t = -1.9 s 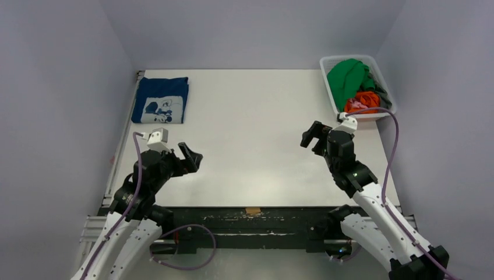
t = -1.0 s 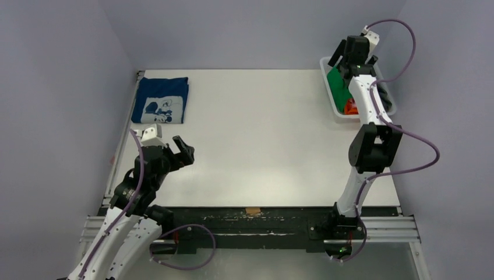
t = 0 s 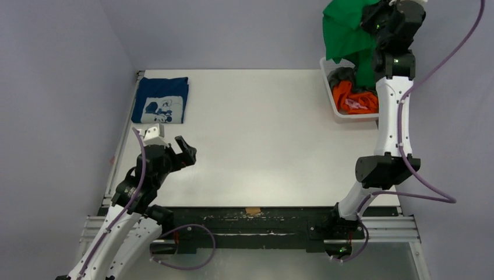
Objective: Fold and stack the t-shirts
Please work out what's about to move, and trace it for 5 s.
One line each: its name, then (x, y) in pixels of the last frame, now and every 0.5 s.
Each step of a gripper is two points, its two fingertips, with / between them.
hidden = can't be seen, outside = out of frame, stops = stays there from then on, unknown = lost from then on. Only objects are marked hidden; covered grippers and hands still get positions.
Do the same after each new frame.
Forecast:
green t-shirt: (352, 36) (300, 95) (267, 149) (268, 149) (270, 149) (267, 153) (262, 158) (259, 159) (245, 142) (243, 139) (252, 139)
robot's left gripper: (173, 155)/(194, 149) (172, 157)/(193, 151) (172, 164)/(192, 156) (204, 155)/(222, 148) (225, 141)/(232, 138) (223, 147)/(223, 147) (213, 161)/(213, 161) (207, 159)/(207, 159) (190, 118)/(190, 118) (146, 106)/(146, 106) (179, 72)/(198, 68)
robot's right gripper: (366, 7)/(367, 7) (267, 38)/(267, 38) (289, 129)/(306, 131) (293, 154)/(310, 156) (271, 178)/(285, 176) (269, 170)/(281, 168) (266, 177)/(273, 175) (281, 164)/(281, 164) (307, 114)/(307, 114) (327, 95)/(327, 95) (311, 103)/(317, 103)

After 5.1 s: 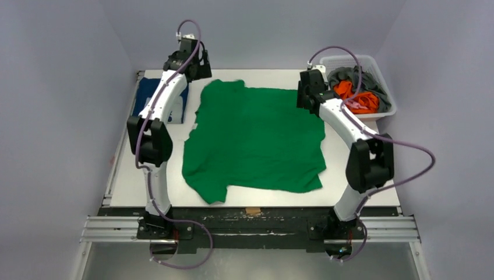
robot's left gripper: (182, 77)/(203, 73) (186, 131)/(207, 126) (195, 181)/(214, 175) (205, 180)/(206, 180) (175, 189)/(197, 185) (196, 165)/(218, 159) (208, 152)/(227, 145) (197, 155)/(217, 148) (184, 183)/(203, 174) (197, 179)/(197, 179) (195, 187)/(195, 187)
robot's right gripper: (304, 101)/(316, 102) (299, 131)/(316, 135) (291, 148)/(306, 153) (291, 148)/(306, 153) (301, 153)/(318, 158) (293, 149)/(310, 154) (289, 140)/(307, 145) (297, 130)/(316, 137) (311, 148)/(329, 160) (313, 149)/(331, 161) (319, 161)/(334, 172)

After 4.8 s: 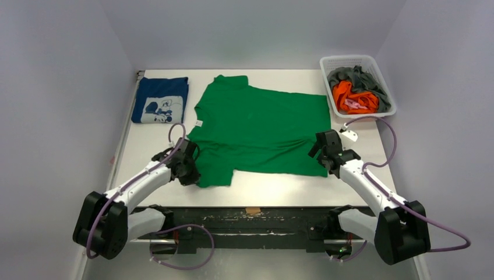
green t-shirt: (255, 130) (254, 135) (253, 137) (253, 139) (252, 141) (253, 138) (255, 135) (257, 131) stops
robot's left gripper: (198, 182)/(198, 182) (194, 189)/(194, 189) (195, 190)/(195, 190) (197, 192)/(197, 192) (196, 200)/(196, 200) (195, 201)/(195, 201) (211, 164)/(211, 164) (211, 130)/(211, 130) (213, 113)/(213, 113) (201, 120)/(221, 114) (210, 145)/(228, 137)
robot's right gripper: (316, 153)/(335, 166) (316, 169)/(324, 175) (316, 175)/(326, 182) (319, 181)/(322, 182) (321, 177)/(321, 177) (324, 182)/(324, 182) (322, 171)/(322, 171) (327, 147)/(327, 147) (325, 142)/(325, 142) (321, 126)/(334, 136) (289, 144)/(304, 150)

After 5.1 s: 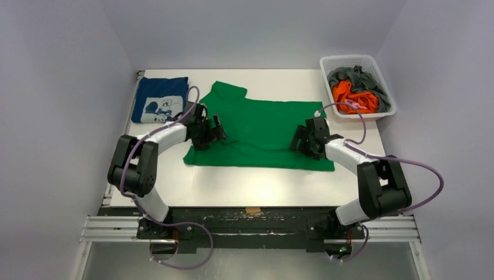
green t-shirt: (258, 131) (255, 156) (255, 157) (255, 158) (255, 158) (255, 158) (255, 158) (252, 161) stops
robot's left gripper: (209, 149)/(227, 142) (203, 180)/(221, 172) (214, 176)/(225, 172) (225, 164)/(225, 164) (235, 149)/(237, 149) (215, 153)/(236, 151) (210, 175)/(230, 171) (202, 159)/(223, 152) (199, 98)/(217, 90) (205, 111)/(221, 105) (209, 116)/(219, 112)
robot's right gripper: (291, 149)/(306, 155) (296, 172)/(312, 178) (295, 172)/(310, 178) (294, 172)/(309, 178) (295, 172)/(311, 177) (297, 170)/(313, 175) (292, 164)/(308, 170) (297, 158)/(315, 166) (299, 136)/(316, 146) stops

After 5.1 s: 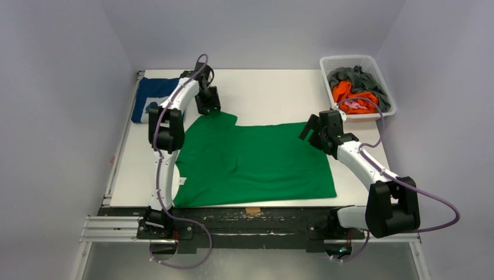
robot's left gripper: (211, 116)/(219, 113) (216, 114)/(216, 114) (216, 110)/(216, 110) (217, 110)/(217, 110) (218, 98)/(218, 98) (219, 115)/(219, 115) (214, 130)/(214, 130) (208, 144)/(208, 144) (205, 156)/(207, 156) (191, 160)/(212, 157) (210, 147)/(230, 144)
robot's right gripper: (301, 135)/(318, 145) (305, 133)/(322, 142) (304, 117)/(318, 123) (309, 125)/(315, 128) (312, 119)/(312, 119) (312, 122)/(312, 122) (315, 132)/(315, 132) (319, 138)/(319, 138) (322, 145)/(323, 146) (324, 141)/(339, 150) (313, 142)/(329, 149)

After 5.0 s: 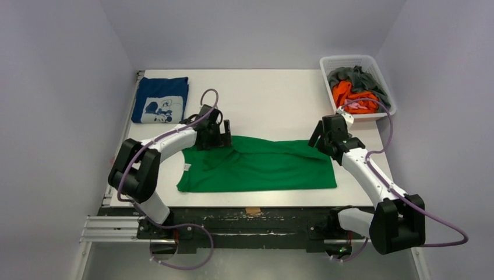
green t-shirt: (256, 165) (256, 165) (256, 165) (256, 165) (256, 165) (258, 164) (260, 156) (262, 143) stops
robot's left gripper: (210, 148)/(230, 145) (219, 164)/(238, 163) (224, 173)/(242, 178) (226, 153)/(244, 152) (239, 167)/(256, 168) (226, 163)/(243, 158) (247, 133)/(261, 122) (271, 107)/(282, 95) (260, 92)/(273, 85) (240, 176)/(258, 176) (243, 200)/(251, 200)
robot's right gripper: (313, 142)/(328, 149) (311, 142)/(326, 149) (307, 143)/(322, 150) (299, 136)/(314, 142) (296, 139)/(310, 144) (295, 144)/(309, 150) (288, 157)/(302, 162) (261, 192)/(274, 189) (274, 188)/(290, 185) (283, 191)/(295, 190) (291, 197)/(292, 197)

